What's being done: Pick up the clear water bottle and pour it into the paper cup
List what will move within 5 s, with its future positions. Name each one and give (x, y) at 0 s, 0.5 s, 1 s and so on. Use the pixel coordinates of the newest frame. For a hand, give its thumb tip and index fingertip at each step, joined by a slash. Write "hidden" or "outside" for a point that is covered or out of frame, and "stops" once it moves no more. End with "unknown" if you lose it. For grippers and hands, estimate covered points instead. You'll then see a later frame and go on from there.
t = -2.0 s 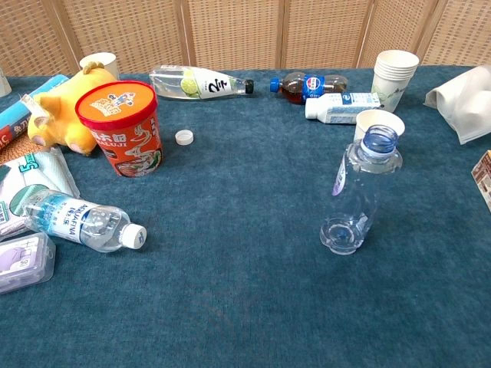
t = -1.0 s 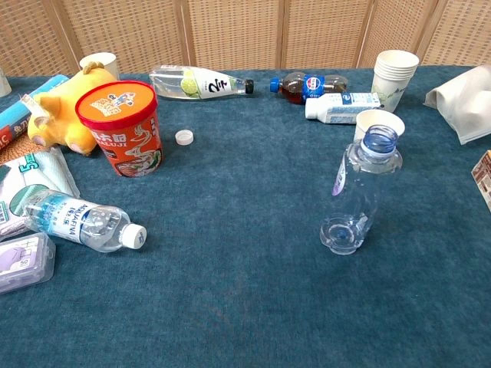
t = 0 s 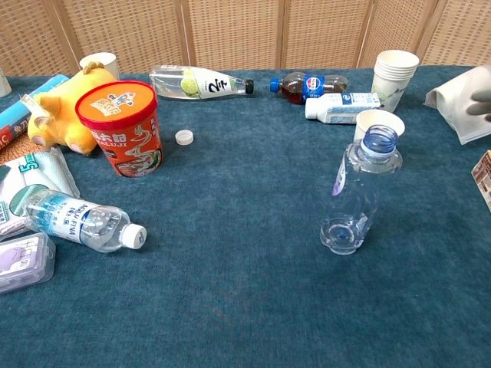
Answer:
clear open water bottle: (361, 191) (361, 191) (361, 191) (361, 191) (361, 191) (361, 191) (365, 197) (377, 197) (405, 180) (448, 140) (475, 106)
five-fingered robot hand: (489, 199)/(471, 96) (464, 219)/(420, 121) (427, 232)/(384, 138) (397, 234)/(361, 145) (374, 229)/(341, 149) (351, 222)/(321, 146) (339, 208)/(321, 190) (342, 200)/(339, 194) (368, 184)/(368, 178) (409, 146)/(410, 139) (437, 116)/(440, 106)

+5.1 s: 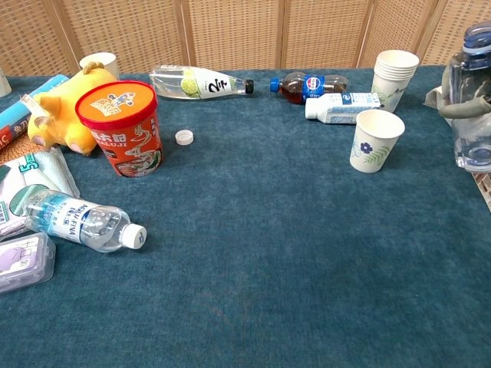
clear open water bottle: (479, 100) (463, 90) (448, 94) (448, 88) (449, 85) (446, 84) (441, 81) (443, 79) (445, 79) (441, 81) (441, 83)
five-fingered robot hand: (440, 111)/(444, 101) (426, 105)/(429, 97) (412, 113)/(418, 96) (415, 109)/(423, 92) (419, 106)/(426, 89) (417, 107)/(423, 87) (414, 107)/(419, 86) (417, 104)/(422, 83) (417, 104)/(422, 84) (412, 106)/(418, 86) (414, 108)/(419, 88)

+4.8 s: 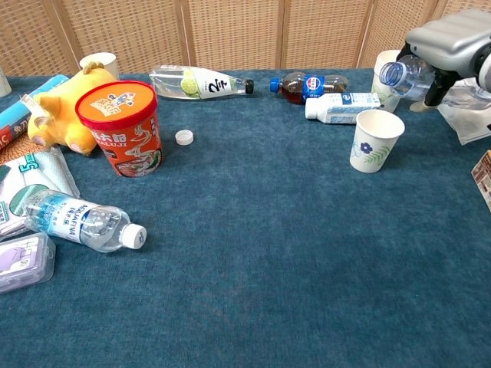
clear open water bottle: (438, 83) (445, 84) (447, 87) (442, 85) (445, 84) (445, 84) (447, 81) (449, 81) (448, 82) (447, 84) (447, 90)
five-fingered robot hand: (410, 107)/(417, 87) (419, 109)/(424, 88) (422, 112)/(426, 90) (420, 110)/(422, 89) (425, 110)/(426, 88) (426, 109)/(426, 88) (429, 106)/(428, 85) (432, 104)/(430, 84) (431, 106)/(429, 85) (425, 110)/(427, 88) (416, 110)/(422, 92)

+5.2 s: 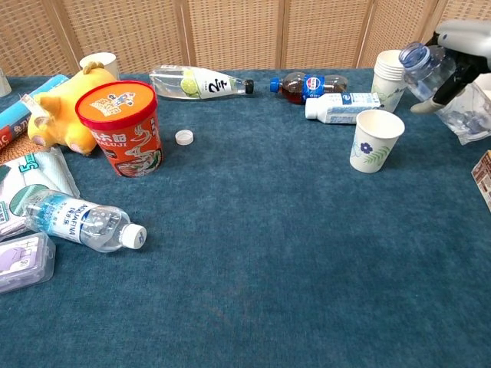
clear open water bottle: (448, 92) (438, 92) (413, 109) (388, 136) (379, 150) (375, 154) (379, 157) (377, 161) (376, 162) (371, 167) (370, 168)
five-fingered robot hand: (411, 109)/(420, 93) (398, 106)/(405, 95) (375, 122)/(379, 111) (353, 149)/(356, 138) (346, 161)/(348, 151) (343, 167)/(344, 157) (347, 170)/(347, 161) (346, 174)/(346, 165) (344, 175)/(344, 166) (341, 179)/(339, 170) (343, 181)/(336, 167)

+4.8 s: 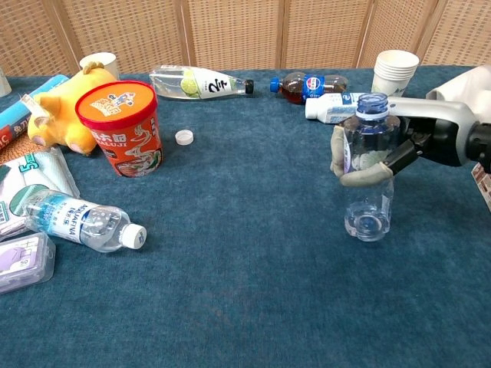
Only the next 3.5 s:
clear open water bottle: (370, 168) (371, 169) (372, 179) (374, 181) (377, 184) stops
five-fingered robot hand: (341, 180)/(338, 171) (346, 182)/(335, 161) (351, 184)/(326, 156) (360, 174)/(321, 130) (366, 153)/(325, 110) (373, 110)/(330, 78) (416, 34)/(378, 0) (480, 31)/(449, 0)

